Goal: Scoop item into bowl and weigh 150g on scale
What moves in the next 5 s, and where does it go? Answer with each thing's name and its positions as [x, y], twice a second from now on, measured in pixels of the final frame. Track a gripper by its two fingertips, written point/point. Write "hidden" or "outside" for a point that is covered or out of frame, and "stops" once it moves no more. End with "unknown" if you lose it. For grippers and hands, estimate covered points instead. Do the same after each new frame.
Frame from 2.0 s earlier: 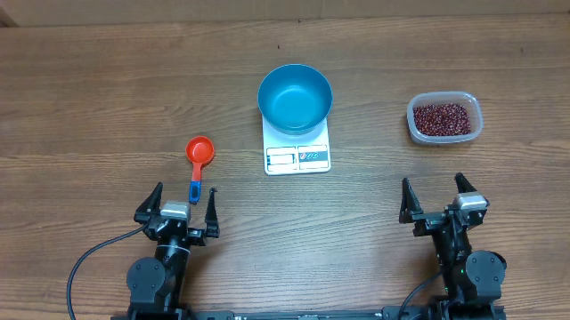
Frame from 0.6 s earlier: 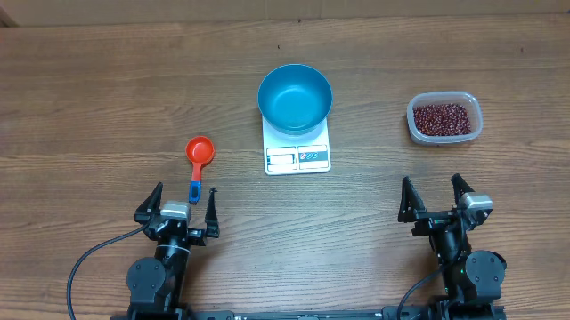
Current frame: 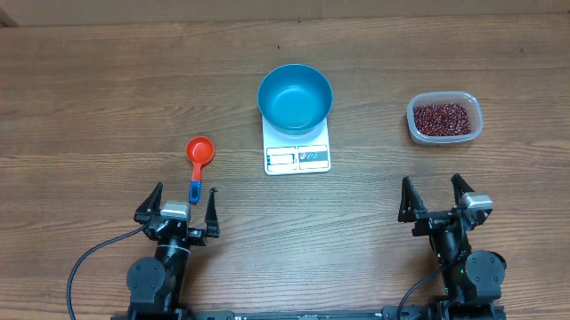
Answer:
robot's left gripper: [163, 185]/[211, 191] [163, 185]/[211, 191] [163, 185]/[211, 191] [163, 185]/[211, 191] [163, 185]/[211, 191] [160, 185]/[208, 190] [158, 185]/[207, 189] [137, 184]/[194, 188] [125, 144]/[187, 154] [134, 95]/[192, 112] [130, 96]/[180, 102]

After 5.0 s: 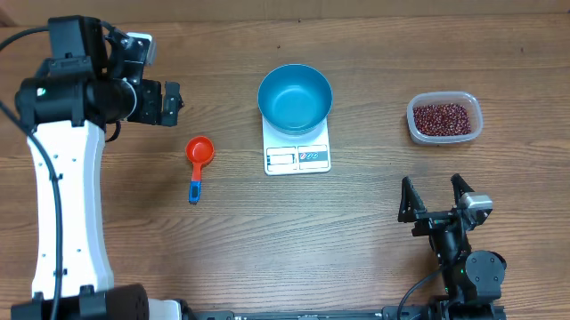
red measuring scoop with blue handle: [199, 164] [199, 164] [199, 164] [199, 164] [199, 164] [199, 164] [199, 164] [198, 162] [198, 157] [200, 154] [199, 148]
robot's left gripper: [130, 96]/[180, 102] [148, 111]/[191, 114] [157, 124]/[197, 126] [157, 128]/[197, 130] [155, 129]/[196, 130] [161, 146]/[199, 147] [164, 157]/[201, 158] [159, 148]/[197, 149] [170, 145]/[193, 146] [185, 145]/[186, 145] [185, 149]/[185, 149]

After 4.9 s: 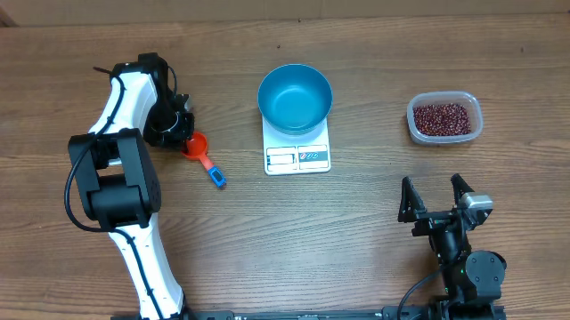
red measuring scoop with blue handle: [201, 156] [189, 116] [186, 131] [214, 136] [217, 135] [219, 135] [220, 134] [220, 135] [221, 135] [233, 122] [262, 121]
robot's left gripper: [185, 150]/[186, 150] [160, 115]/[161, 115] [157, 145]/[158, 145] [185, 147]/[185, 147] [187, 144]/[188, 144] [187, 144]/[187, 144] [189, 146]/[190, 145] [190, 147]/[190, 146] [190, 147]/[190, 146] [198, 138]/[198, 138] [236, 128]/[236, 127]
robot's right gripper: [406, 180]/[451, 176] [406, 180]/[452, 176] [406, 180]/[451, 176] [406, 180]/[451, 176] [406, 180]/[452, 176] [406, 180]/[451, 176] [407, 178]/[452, 175] [402, 183]/[438, 169] [391, 170]/[423, 160] [358, 130]/[364, 149] [333, 134]/[339, 150]

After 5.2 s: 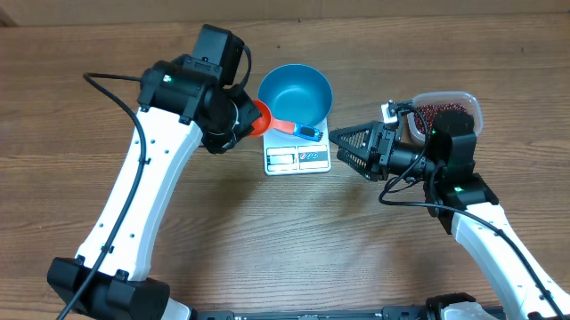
red measuring scoop with blue handle: [276, 124] [295, 120] [315, 114] [319, 111] [331, 114] [330, 115] [330, 133] [344, 162] [389, 159] [404, 155] [404, 154]
robot's left gripper: [244, 130]/[245, 130] [269, 129]/[269, 129] [285, 125]/[285, 125] [289, 125]/[289, 124] [303, 126]/[303, 126] [299, 131]/[304, 125] [285, 145]/[312, 117] [269, 140]/[314, 117] [263, 126]/[313, 128] [270, 118]/[306, 135] [289, 130]/[289, 130]
robot's right gripper: [332, 135]/[340, 148] [332, 136]/[337, 133] [334, 127]/[338, 127] [338, 116]/[340, 116] [339, 114]/[340, 114] [339, 117]/[339, 117] [338, 134]/[339, 134] [351, 160]/[351, 160] [396, 159]/[397, 159] [404, 154]/[405, 154] [404, 153]/[405, 153]

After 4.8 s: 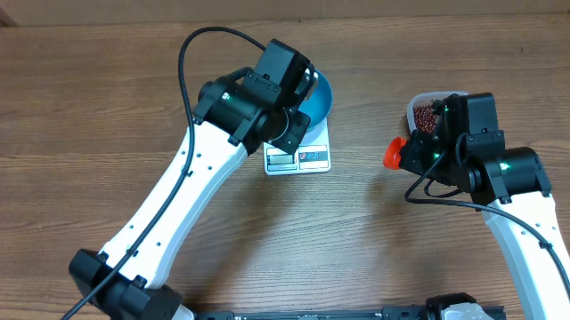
robot's left gripper: [288, 128]/[288, 128] [291, 139]/[291, 139] [293, 143]/[294, 143] [301, 157]/[301, 157] [305, 151]/[305, 151] [306, 152]/[306, 152] [306, 153]/[307, 153] [306, 149]/[306, 149] [306, 146]/[306, 146] [304, 151]/[305, 152] [303, 153]/[303, 153]

